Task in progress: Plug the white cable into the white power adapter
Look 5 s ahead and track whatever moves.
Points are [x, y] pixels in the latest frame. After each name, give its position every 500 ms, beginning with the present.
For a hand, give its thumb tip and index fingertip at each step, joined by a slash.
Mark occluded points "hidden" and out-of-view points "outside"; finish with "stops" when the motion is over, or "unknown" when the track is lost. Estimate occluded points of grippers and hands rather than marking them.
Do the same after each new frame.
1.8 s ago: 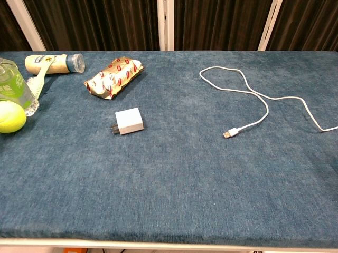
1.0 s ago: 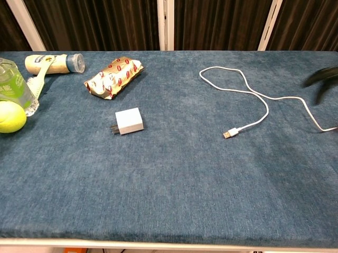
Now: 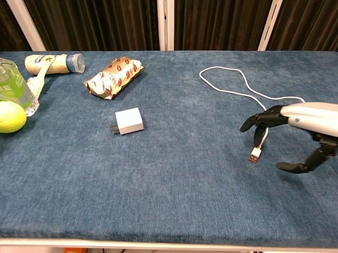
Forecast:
white USB cable: [262, 100] [262, 100] [261, 100] [261, 100] [261, 100] [261, 100] [261, 100] [261, 100] [262, 98] [264, 95] [267, 91]
right robot hand: [277, 166]/[241, 131] [281, 169]/[244, 133] [277, 154]/[242, 124] [271, 149]/[244, 129] [264, 155]/[249, 146] [259, 155]/[248, 148] [256, 153]/[248, 149] [255, 153]/[248, 149] [259, 145]/[252, 140] [268, 127]/[263, 122] [285, 99]/[279, 93]

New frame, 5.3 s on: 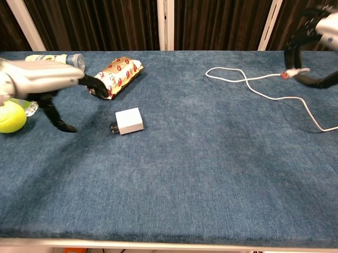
white power adapter: [128, 121] [129, 122] [129, 125] [130, 126] [130, 126] [134, 119] [144, 102] [155, 81] [164, 78] [168, 79] [169, 80]
white USB cable: [268, 87] [270, 87] [272, 87] [273, 88] [273, 88] [271, 88] [262, 89] [253, 90] [250, 90] stops
left robot hand: [75, 130]/[107, 96] [104, 140]/[128, 110] [112, 142]/[137, 113] [117, 137]/[138, 113] [123, 138]/[141, 115] [129, 131]/[143, 107] [141, 114]/[151, 89] [154, 94]/[159, 68] [163, 90]/[167, 65] [168, 91]/[171, 66] [168, 92]/[171, 68]
right robot hand: [296, 77]/[290, 69] [303, 74]/[298, 66] [307, 75]/[302, 67] [309, 75]/[305, 67] [310, 77]/[306, 69] [307, 74]/[303, 66] [262, 78]/[258, 71] [208, 79]/[205, 72] [193, 80]/[191, 73] [190, 79]/[188, 72] [190, 81]/[188, 74]

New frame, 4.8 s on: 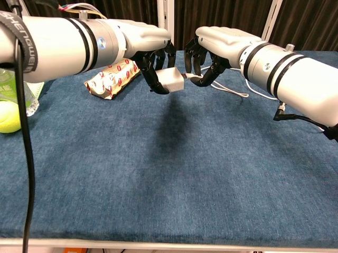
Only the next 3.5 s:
white power adapter: [168, 80] [169, 80] [168, 82] [165, 84] [164, 85] [156, 85] [130, 112] [125, 120]
white USB cable: [249, 90] [249, 91] [248, 91] [247, 92] [246, 92] [242, 93] [234, 98] [233, 99]
left robot hand: [168, 92]/[171, 67] [169, 92]/[171, 68] [167, 93]/[170, 69] [165, 95]/[168, 72] [164, 96]/[167, 73] [156, 96]/[159, 73] [124, 101]/[138, 73] outside
right robot hand: [191, 80]/[189, 73] [189, 82]/[187, 76] [186, 84]/[184, 77] [182, 86]/[180, 79] [180, 88]/[179, 81] [196, 92]/[184, 66] [250, 79]/[234, 41] outside

